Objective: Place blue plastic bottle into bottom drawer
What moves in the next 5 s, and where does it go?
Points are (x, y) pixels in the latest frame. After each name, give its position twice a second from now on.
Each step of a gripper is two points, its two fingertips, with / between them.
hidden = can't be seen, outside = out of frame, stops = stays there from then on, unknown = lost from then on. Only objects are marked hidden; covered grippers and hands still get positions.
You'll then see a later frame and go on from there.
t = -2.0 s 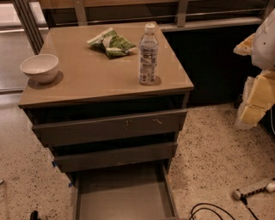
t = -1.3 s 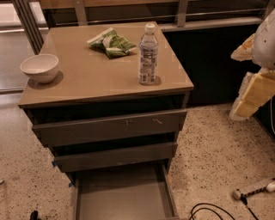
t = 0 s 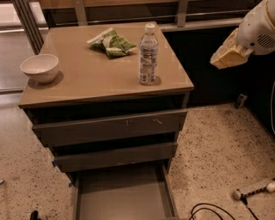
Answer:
robot gripper with yellow fingers: (216, 67)/(211, 61) (210, 61)/(206, 55) (198, 52)/(195, 46) (184, 42)/(180, 36) (169, 46)/(173, 28) (161, 51)/(172, 21) (151, 53)/(162, 20) (144, 55)/(153, 25) (142, 53)/(150, 31) (141, 52)/(146, 36) (140, 52)/(145, 37)

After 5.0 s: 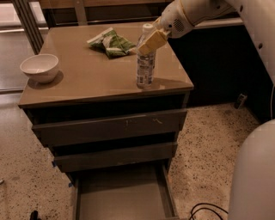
clear plastic water bottle: (146, 56) (145, 58) (143, 69) (143, 97) (144, 125) (144, 144) (143, 149) (142, 165) (141, 176) (140, 182) (139, 184)
robot gripper with yellow fingers: (140, 52)/(145, 37) (138, 54)/(144, 38) (135, 65)/(141, 47) (136, 94)/(141, 76) (137, 124)/(141, 105) (137, 145)/(141, 126) (136, 150)/(140, 130) (136, 168)/(139, 148) (136, 179)/(137, 161) (136, 185)/(137, 168) (135, 188)/(136, 171)

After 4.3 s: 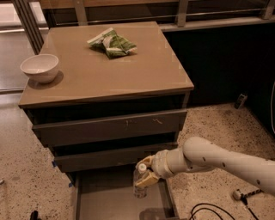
clear plastic water bottle: (140, 181) (139, 183) (138, 186) (137, 189) (136, 193) (133, 196) (131, 198) (129, 200) (128, 200) (128, 197) (127, 197)
robot gripper with yellow fingers: (136, 184)/(137, 167) (135, 187)/(136, 170) (134, 190)/(135, 173) (134, 192)/(134, 177) (133, 195)/(132, 179) (131, 198)/(130, 183) (128, 201)/(127, 186) (126, 203)/(124, 188) (126, 203)/(124, 188) (125, 200)/(123, 185) (128, 205)/(124, 178)

